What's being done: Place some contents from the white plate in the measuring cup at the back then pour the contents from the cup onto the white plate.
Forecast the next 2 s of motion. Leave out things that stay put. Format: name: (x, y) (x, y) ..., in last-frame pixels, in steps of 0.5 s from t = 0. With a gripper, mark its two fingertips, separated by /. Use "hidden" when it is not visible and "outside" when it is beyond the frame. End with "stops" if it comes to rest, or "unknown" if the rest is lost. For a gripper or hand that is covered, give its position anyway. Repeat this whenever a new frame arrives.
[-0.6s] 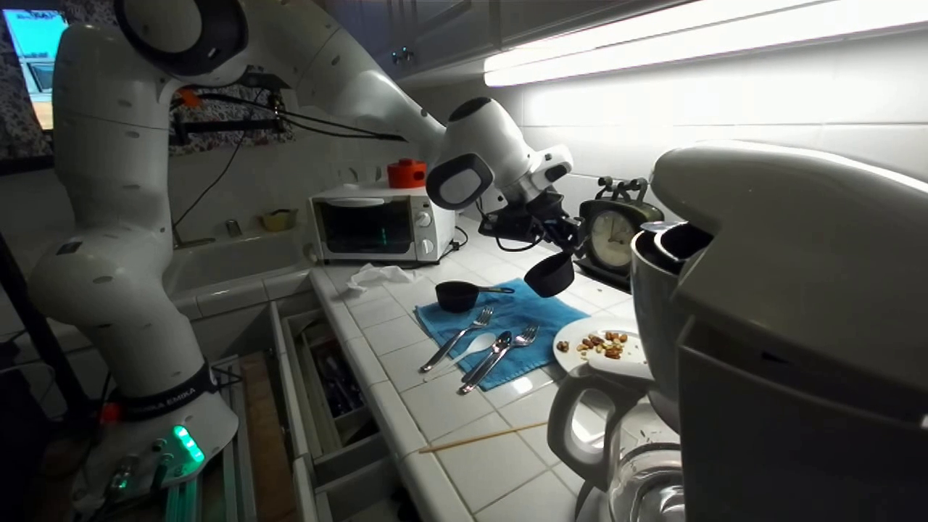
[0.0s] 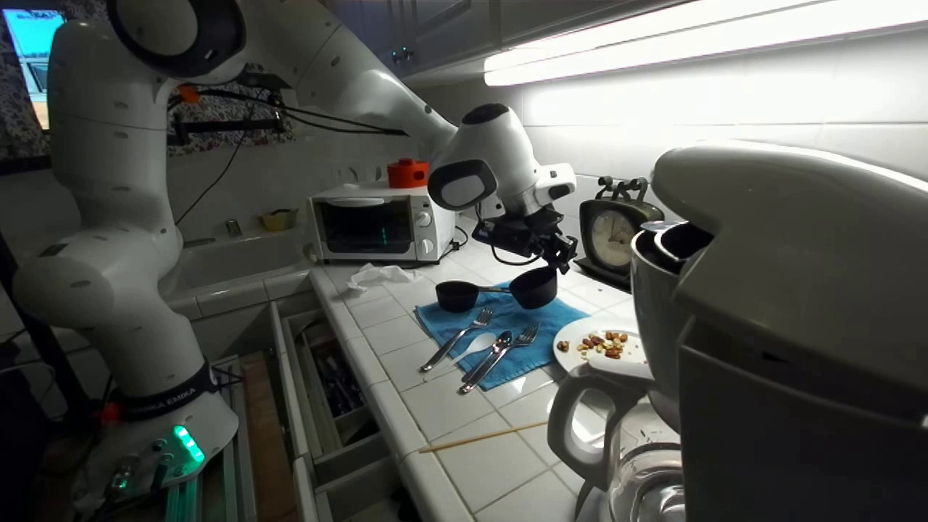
gripper: (564, 272)/(556, 269) (560, 276)/(549, 272) (576, 279)/(546, 268) (586, 280)/(550, 271) (575, 268)/(540, 259)

